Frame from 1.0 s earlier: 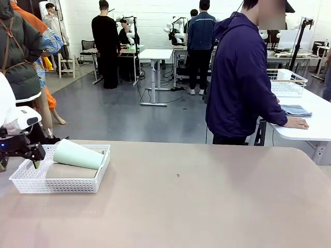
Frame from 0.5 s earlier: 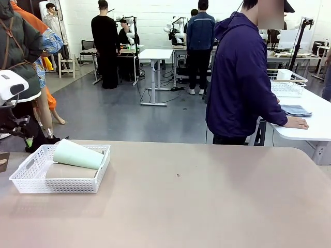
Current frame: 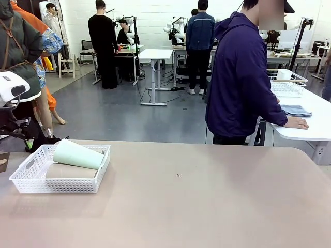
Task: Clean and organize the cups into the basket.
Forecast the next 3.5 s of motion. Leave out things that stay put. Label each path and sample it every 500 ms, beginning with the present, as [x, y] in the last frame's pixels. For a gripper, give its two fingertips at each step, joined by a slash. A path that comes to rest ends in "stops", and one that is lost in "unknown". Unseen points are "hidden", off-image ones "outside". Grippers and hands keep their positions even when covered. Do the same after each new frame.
robot's left gripper: [26, 146]/outside [9, 149]/outside outside outside outside outside stops

